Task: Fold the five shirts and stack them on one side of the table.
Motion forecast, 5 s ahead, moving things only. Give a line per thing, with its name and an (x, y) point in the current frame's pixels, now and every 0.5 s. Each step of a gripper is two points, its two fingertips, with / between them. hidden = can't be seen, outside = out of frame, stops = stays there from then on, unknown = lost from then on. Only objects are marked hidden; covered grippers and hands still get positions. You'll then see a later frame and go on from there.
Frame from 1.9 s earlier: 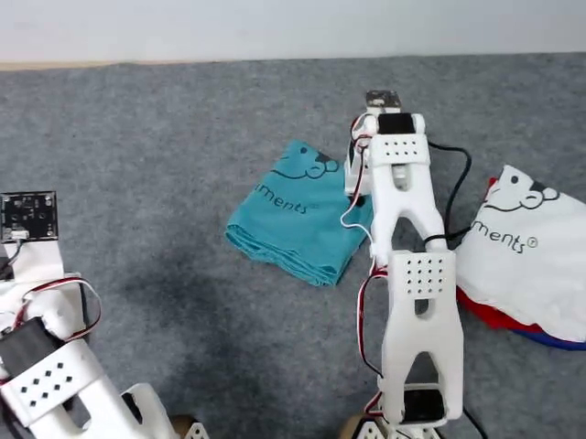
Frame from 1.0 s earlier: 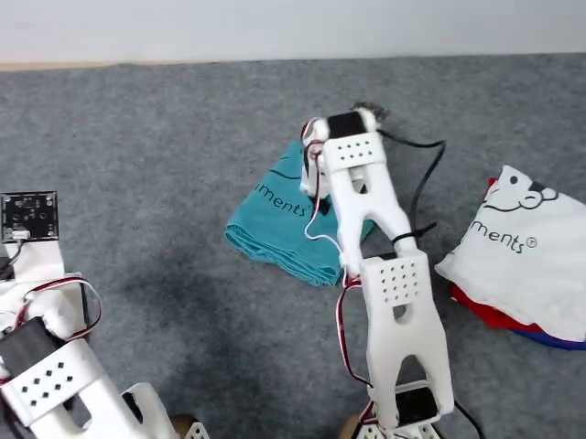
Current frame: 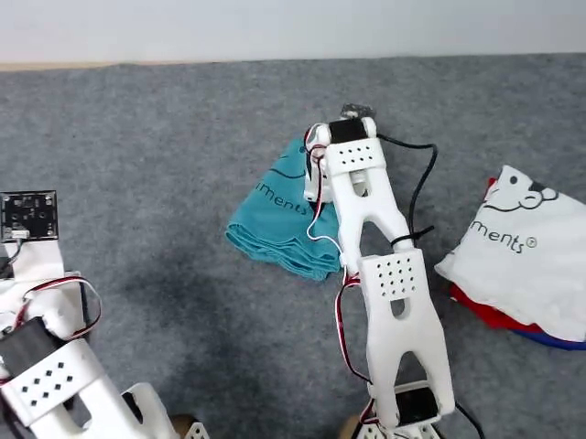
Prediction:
teal printed shirt: (307, 210) (357, 206) (445, 183) (500, 217) (511, 226) (522, 236) (528, 242) stops
right gripper: (331, 208)/(342, 205) (373, 146)/(382, 146) (469, 93)/(479, 96) (535, 123)/(545, 127) (552, 155)/(560, 160) (569, 187)/(576, 193) (567, 213)/(579, 216) (536, 230)/(564, 226) (526, 250)/(564, 244) (558, 278)/(583, 277) (554, 254)/(582, 251)

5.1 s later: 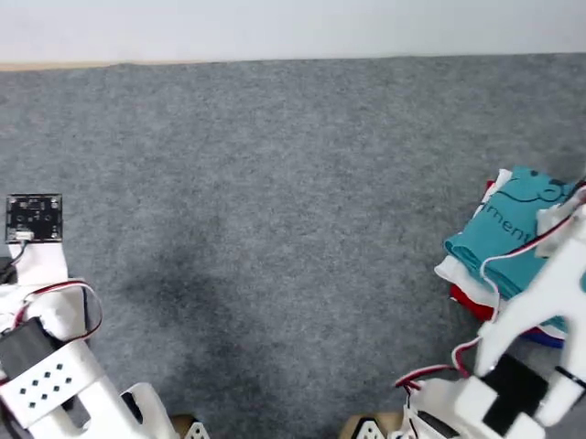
dark olive printed shirt: (32, 322) (32, 322) (32, 322) (32, 322) (32, 322) (32, 322) (48, 281) (132, 194) (243, 183) (160, 238) (148, 256)
left gripper: (49, 286)/(36, 285) (53, 317)/(30, 314) (56, 347)/(24, 342) (46, 347)/(16, 341) (33, 340)/(8, 333) (18, 324)/(4, 319) (27, 246)/(18, 243) (107, 143)/(96, 140) (183, 102)/(173, 98) (37, 155)/(27, 153) (52, 174)/(11, 151)
right gripper: (552, 247)/(581, 243) (516, 252)/(538, 249) (480, 258)/(494, 254) (472, 259)/(485, 255) (472, 259)/(485, 255) (472, 259)/(485, 255) (472, 259)/(485, 255) (470, 260)/(483, 256) (461, 265)/(473, 262) (415, 262)/(427, 257) (404, 263)/(416, 258)

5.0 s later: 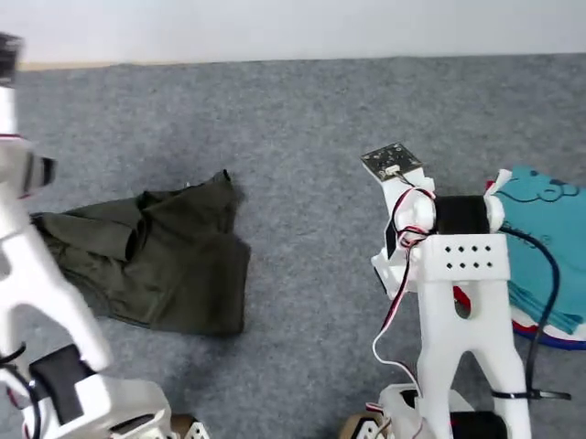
dark olive printed shirt: (148, 256) (148, 256) (148, 256) (145, 250) (142, 242) (124, 245) (99, 254) (95, 263) (94, 267) (94, 268) (101, 252)
left gripper: (52, 174)/(11, 151) (180, 248)/(147, 216) (221, 307)/(193, 280) (221, 302)/(203, 285) (216, 282)/(209, 276) (93, 249)/(85, 244) (15, 271)/(7, 266) (12, 294)/(4, 289) (11, 301)/(4, 296) (11, 302)/(4, 297) (5, 272)/(0, 267)
right gripper: (404, 263)/(416, 258) (404, 265)/(416, 259) (401, 275)/(413, 269) (400, 277)/(412, 272) (400, 277)/(412, 272) (393, 257)/(407, 250) (297, 238)/(317, 217) (198, 232)/(218, 208) (168, 248)/(185, 226) (165, 249)/(171, 241) (175, 203)/(181, 196)

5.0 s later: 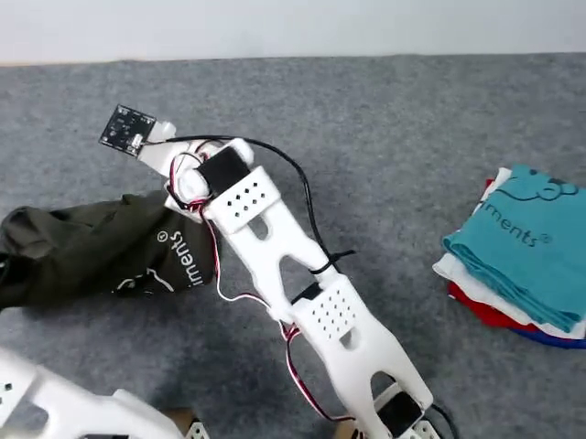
dark olive printed shirt: (101, 252) (108, 215) (125, 255) (136, 264) (145, 266) (144, 260) (143, 253) (142, 245) (146, 252) (150, 259) (154, 265)
left gripper: (5, 272)/(0, 267) (13, 201)/(5, 198) (60, 264)/(52, 260) (73, 277)/(65, 273) (77, 278)/(69, 274) (69, 264)/(61, 261) (60, 247)/(52, 244) (50, 230)/(42, 227) (63, 246)/(55, 243) (76, 262)/(68, 258) (88, 275)/(79, 271)
right gripper: (175, 203)/(181, 196) (220, 142)/(227, 134) (251, 226)/(258, 219) (258, 238)/(269, 230) (259, 234)/(275, 224) (264, 221)/(278, 211) (271, 200)/(282, 192) (278, 179)/(287, 173) (279, 206)/(289, 197) (279, 233)/(291, 222) (278, 252)/(290, 241)

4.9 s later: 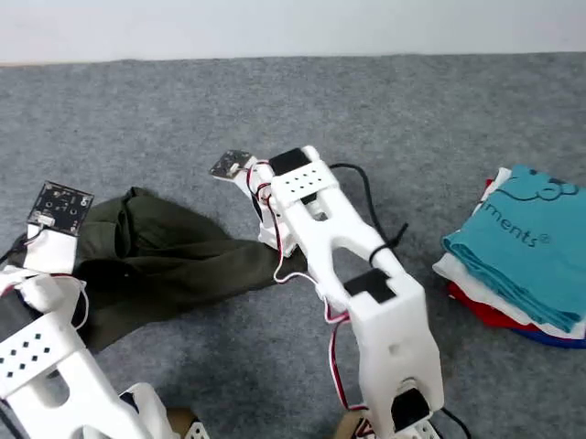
dark olive printed shirt: (154, 265) (154, 265) (148, 254) (139, 193) (214, 167) (240, 190) (248, 222) (256, 254) (255, 241) (253, 228) (252, 230)
left gripper: (87, 274)/(79, 271) (91, 278)/(82, 274) (73, 253)/(65, 249) (37, 167)/(28, 164) (31, 106)/(20, 104) (52, 105)/(42, 103) (78, 115)/(69, 114) (104, 126)/(96, 124) (131, 112)/(123, 110) (158, 98)/(150, 95) (172, 122)/(165, 117)
right gripper: (279, 254)/(292, 241) (275, 243)/(283, 237) (272, 202)/(280, 196) (301, 117)/(310, 110) (405, 87)/(415, 80) (418, 100)/(428, 94) (404, 119)/(414, 114) (391, 139)/(400, 134) (388, 134)/(397, 129) (385, 129)/(394, 124) (385, 151)/(393, 146)

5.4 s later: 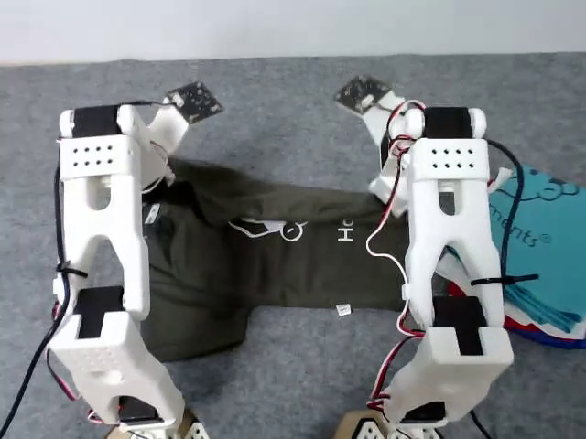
dark olive printed shirt: (252, 252) (252, 261) (254, 264) (254, 264) (254, 264) (256, 259) stops
left gripper: (168, 186)/(160, 180) (158, 269)/(151, 260) (159, 316)/(150, 296) (149, 283)/(132, 250) (160, 258)/(136, 230) (161, 278)/(140, 248) (164, 284)/(144, 252) (186, 304)/(167, 273) (197, 327)/(182, 302) (185, 309)/(174, 293) (173, 292)/(166, 283)
right gripper: (387, 201)/(396, 196) (387, 243)/(397, 236) (386, 273)/(405, 256) (391, 246)/(415, 223) (372, 227)/(398, 213) (370, 216)/(392, 205) (366, 204)/(389, 194) (363, 213)/(387, 203) (369, 225)/(389, 216) (365, 219)/(381, 211) (362, 213)/(373, 206)

